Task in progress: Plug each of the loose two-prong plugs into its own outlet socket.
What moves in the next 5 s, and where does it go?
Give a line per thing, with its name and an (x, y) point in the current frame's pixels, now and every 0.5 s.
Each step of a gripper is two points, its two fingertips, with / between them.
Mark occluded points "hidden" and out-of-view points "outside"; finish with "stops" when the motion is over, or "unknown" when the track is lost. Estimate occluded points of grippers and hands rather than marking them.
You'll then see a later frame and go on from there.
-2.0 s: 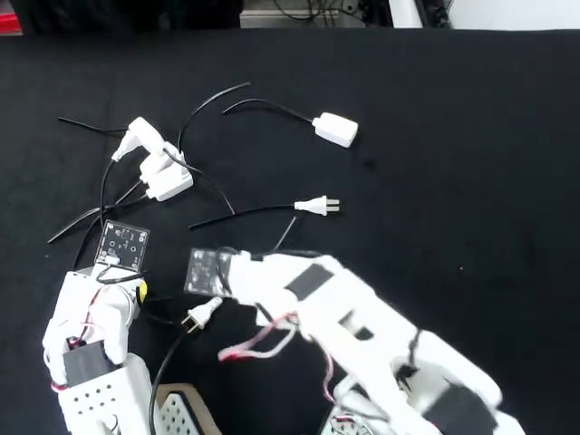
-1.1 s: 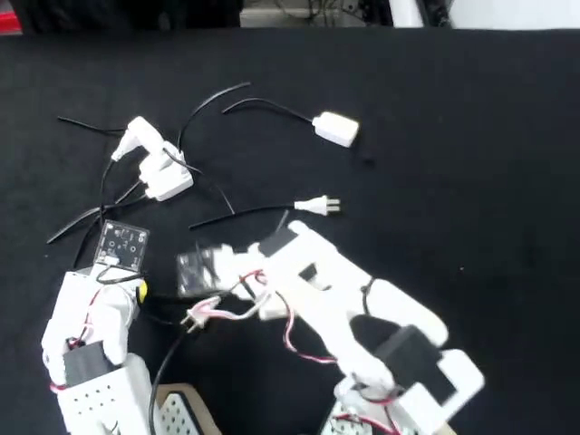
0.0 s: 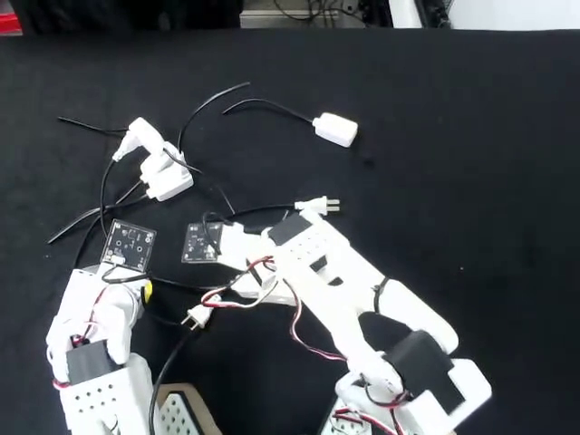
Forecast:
white outlet socket with black cord: (248, 285) (223, 285) (202, 277) (204, 275) (208, 275) (208, 275) (208, 275) (208, 271) (208, 266) (208, 261) (208, 259)
left gripper: (122, 288)/(148, 294) (121, 287)/(145, 294) (116, 291)/(140, 295) (124, 290)/(149, 296) (139, 285)/(166, 294) (175, 262)/(213, 278) (176, 247)/(214, 262) (180, 249)/(215, 261) (188, 255)/(218, 264) (190, 263)/(216, 269) (168, 278)/(195, 287)
right gripper: (256, 297)/(257, 271) (232, 298)/(233, 272) (213, 291)/(213, 263) (243, 270)/(245, 242) (282, 253)/(288, 227) (341, 259)/(361, 242) (350, 264)/(372, 249) (351, 265)/(372, 250) (352, 266)/(373, 251) (350, 264)/(369, 247) (336, 251)/(350, 230)

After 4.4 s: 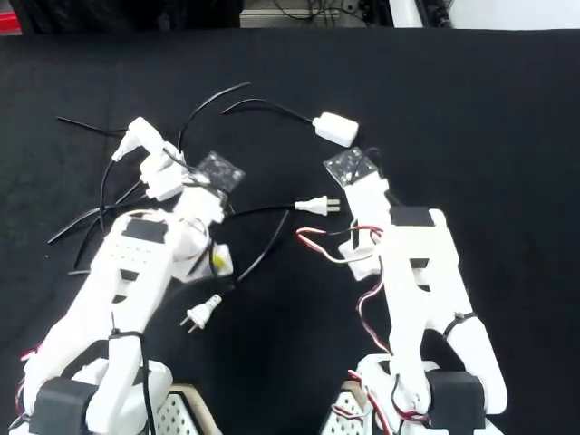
white two-prong plug with black cord: (316, 206) hidden hidden hidden hidden (319, 205) hidden hidden hidden (326, 208) (336, 214)
left gripper: (195, 260)/(220, 266) (172, 275)/(199, 283) (150, 291)/(178, 301) (134, 299)/(163, 311) (131, 298)/(158, 308) (127, 296)/(153, 306) stops
right gripper: (353, 266)/(373, 251) (339, 253)/(354, 233) (325, 240)/(334, 215) (317, 229)/(321, 203) (316, 223)/(321, 200) (315, 217)/(320, 196) (317, 205)/(325, 188) (320, 204)/(330, 189) (323, 211)/(334, 196) (323, 216)/(334, 202) (333, 222)/(344, 208)

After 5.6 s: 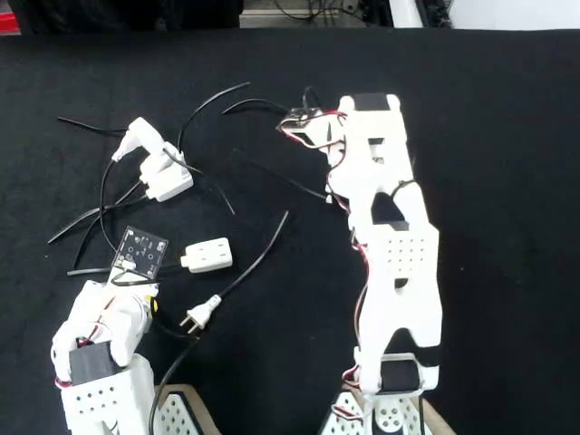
white two-prong plug with black cord: (345, 208) (329, 200) (332, 194) (338, 194) (335, 213) (333, 232) hidden (337, 238) stops
right gripper: (343, 217)/(352, 200) (327, 209)/(337, 193) (328, 203)/(340, 189) (332, 201)/(347, 189) (330, 221)/(344, 208) (328, 240)/(341, 227) (328, 247)/(340, 234) (331, 247)/(343, 232) stops

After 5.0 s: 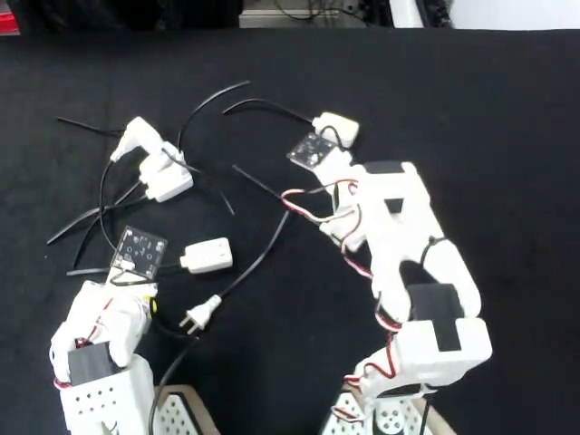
white two-prong plug with black cord: (337, 238) (331, 235) (329, 239) (336, 247) (340, 248) (342, 244) (328, 247) (295, 263) (263, 278) (267, 280) (269, 281)
left gripper: (126, 295)/(152, 305) (126, 295)/(152, 305) (126, 295)/(152, 305) (126, 295)/(152, 305) (126, 295)/(152, 305) (126, 295)/(152, 305) (129, 280)/(158, 289) (137, 242)/(173, 247) (145, 204)/(188, 206) (206, 230)/(243, 248) (238, 244)/(272, 270)
right gripper: (333, 247)/(345, 233) (327, 243)/(339, 230) (325, 246)/(337, 234) (332, 254)/(344, 241) (336, 255)/(348, 241) (338, 252)/(349, 238) (322, 255)/(334, 240) (287, 270)/(299, 253) (251, 285)/(264, 266) stops

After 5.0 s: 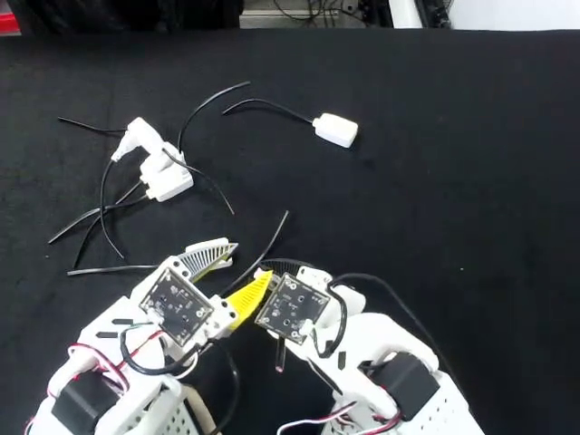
white two-prong plug with black cord: (269, 281) hidden hidden hidden hidden hidden hidden hidden (229, 235) (228, 250) (220, 274)
left gripper: (238, 244)/(272, 270) (186, 257)/(218, 277) (133, 271)/(164, 285) (95, 282)/(125, 290) (95, 290)/(125, 294) (98, 292)/(129, 296) (98, 292)/(129, 296) (98, 292)/(129, 296) (98, 279)/(131, 283) (111, 226)/(150, 226) (169, 206)/(204, 212)
right gripper: (256, 284)/(264, 265) (252, 279)/(262, 261) (248, 274)/(260, 258) (242, 267)/(256, 254) (232, 257)/(247, 246) (217, 258)/(233, 248) (223, 252)/(240, 245) (228, 244)/(246, 240) (221, 245)/(239, 241) (221, 260)/(238, 249) (213, 280)/(229, 267)

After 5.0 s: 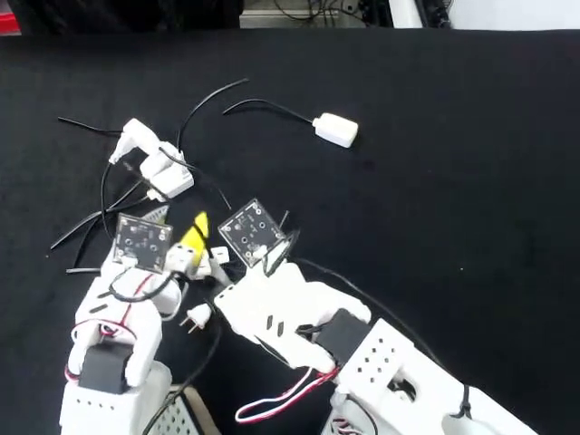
white two-prong plug with black cord: (220, 274) (220, 273) (231, 261) (240, 250) (237, 254) (235, 255) (232, 250) (232, 248) (235, 245) (232, 243) (230, 244)
left gripper: (169, 206)/(204, 212) (152, 217)/(188, 223) (151, 238)/(187, 250) (148, 254)/(182, 270) (122, 254)/(157, 261) (107, 254)/(142, 257) stops
right gripper: (213, 280)/(229, 267) (212, 281)/(229, 268) (220, 264)/(238, 260) (227, 249)/(247, 253) (225, 252)/(244, 257) (223, 255)/(242, 258) (221, 251)/(240, 255) (221, 250)/(240, 254) stops

